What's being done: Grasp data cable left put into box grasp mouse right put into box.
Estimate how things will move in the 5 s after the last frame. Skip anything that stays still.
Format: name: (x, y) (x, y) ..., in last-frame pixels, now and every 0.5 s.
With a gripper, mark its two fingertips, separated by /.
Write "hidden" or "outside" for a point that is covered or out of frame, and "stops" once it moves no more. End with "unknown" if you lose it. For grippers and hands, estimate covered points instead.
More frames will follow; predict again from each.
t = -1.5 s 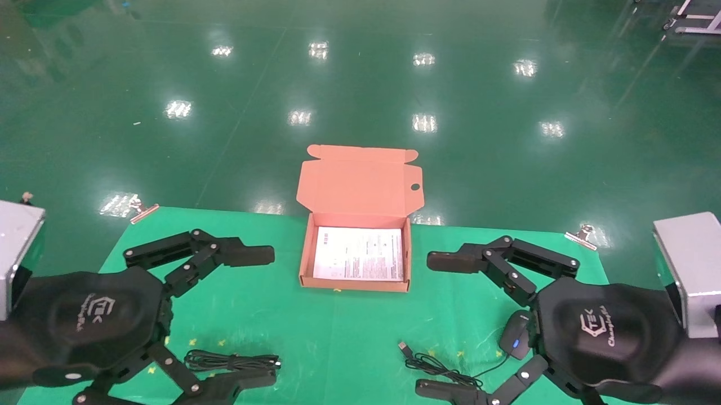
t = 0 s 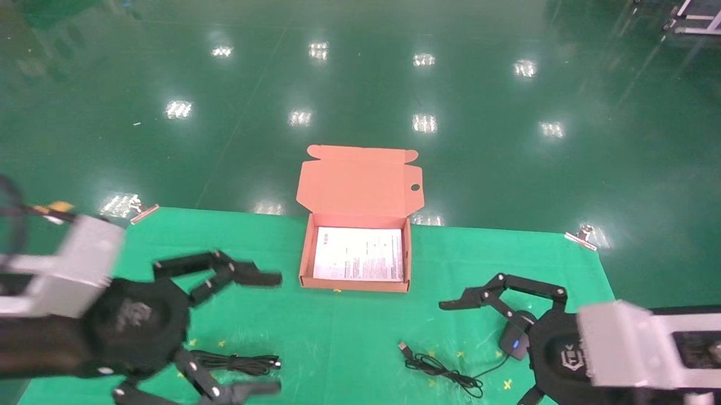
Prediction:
coiled black data cable: (232, 362) (232, 362) (232, 362) (232, 362) (232, 362) (232, 362) (232, 362) (233, 362) (229, 350) (205, 304) (228, 174)
black wired mouse: (517, 334) (517, 334) (517, 334) (517, 334) (517, 334) (517, 334) (517, 334) (517, 334) (517, 330) (519, 307) (390, 174)
robot's left gripper: (270, 393)/(276, 306) outside/(240, 349) (215, 403)/(229, 348) (228, 387)/(233, 340) (227, 385)/(231, 340) (223, 385)/(227, 342) (225, 382)/(228, 345) (227, 374)/(229, 354) (228, 366)/(228, 359) (208, 297)/(209, 292) (224, 190)/(223, 184)
robot's right gripper: outside/(450, 325) outside/(467, 355) outside/(478, 357) outside/(464, 357) outside/(447, 360) (457, 400)/(447, 354) (456, 398)/(446, 357) (452, 390)/(447, 366) (450, 378)/(449, 370) (470, 276)/(470, 272) (408, 141)/(409, 137)

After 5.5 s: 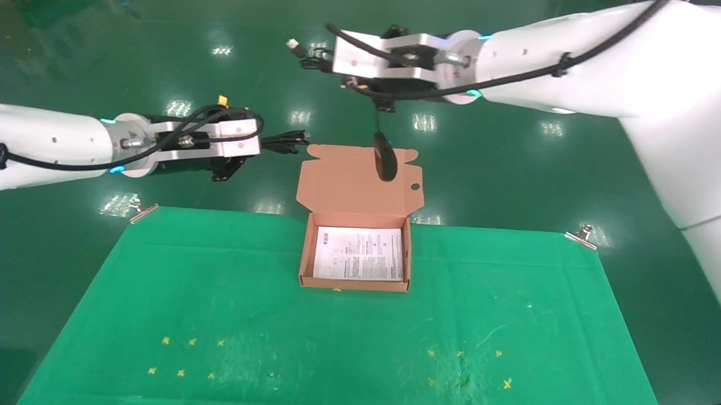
coiled black data cable: (259, 144) (216, 158) (190, 168) (191, 169) (191, 169) (255, 207) (324, 227) (334, 236) (343, 246) (350, 253) (350, 253)
black wired mouse: (385, 156) (367, 194) (344, 231) (323, 253) (335, 264) (339, 268) stops
robot's left gripper: (248, 157)/(247, 151) (208, 166)/(207, 160) (179, 178)/(178, 172) (178, 178)/(177, 172) (187, 184)/(187, 178) (250, 212)/(250, 206) (317, 225)/(317, 220) (345, 231)/(345, 225) (345, 233)/(345, 225) (329, 196)/(328, 176) (321, 195)/(313, 160)
robot's right gripper: (356, 83)/(357, 78) (336, 122)/(336, 118) (319, 183)/(319, 179) (336, 227)/(337, 223) (353, 239)/(354, 234) (385, 227)/(389, 214) (447, 209)/(457, 177) (482, 199)/(497, 154) (483, 200)/(498, 154) (506, 167)/(517, 117) (508, 193)/(517, 143)

